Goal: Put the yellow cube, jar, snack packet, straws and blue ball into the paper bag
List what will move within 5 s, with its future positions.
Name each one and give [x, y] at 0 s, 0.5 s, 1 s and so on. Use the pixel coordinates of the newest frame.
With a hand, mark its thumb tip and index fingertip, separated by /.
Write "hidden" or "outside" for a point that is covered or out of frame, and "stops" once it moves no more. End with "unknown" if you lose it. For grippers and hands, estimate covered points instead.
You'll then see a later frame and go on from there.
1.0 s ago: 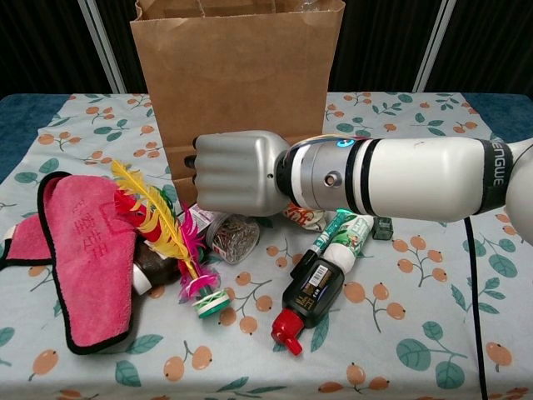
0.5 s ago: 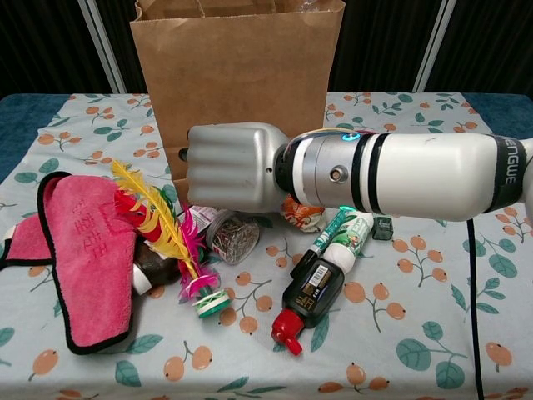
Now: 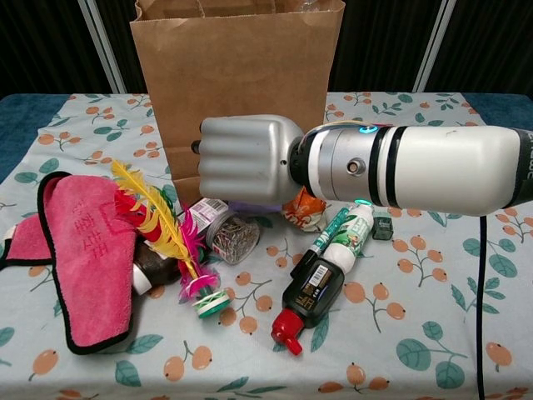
purple cube: [255, 188] [256, 188] [265, 189] [293, 189] [271, 218] [271, 218] [271, 218] [271, 218] [271, 218] [275, 224] [242, 175]
orange snack packet: [302, 198] [306, 197] [310, 195] [321, 188] [315, 189] stops
white bottle with green label: [349, 241] [349, 241] [351, 241] [362, 244] stops
teal marker with black cap: [320, 243] [320, 243] [322, 242] [336, 236] stops
silver robot hand: [261, 186]/[207, 183] [273, 194]/[217, 195] [284, 196]/[225, 199] [322, 188]/[268, 188] [391, 173]/[335, 175] [353, 213]/[295, 198] [332, 217]/[275, 197] [319, 218]/[258, 192] [312, 227]/[252, 194] [305, 235]/[257, 205] [274, 185]/[227, 158]

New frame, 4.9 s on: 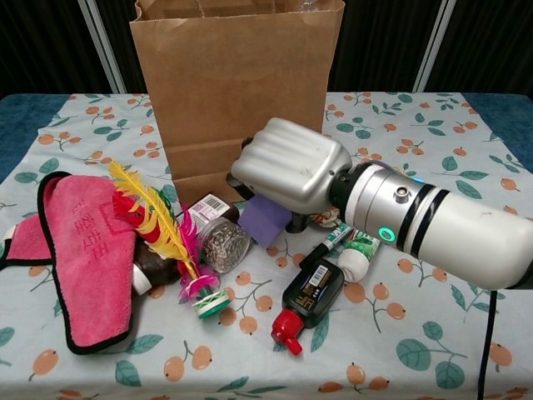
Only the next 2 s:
purple cube: [265, 218] [152, 3] hidden hidden hidden
silver robot hand: [292, 227]/[250, 198] [202, 16]/[137, 0] outside outside outside

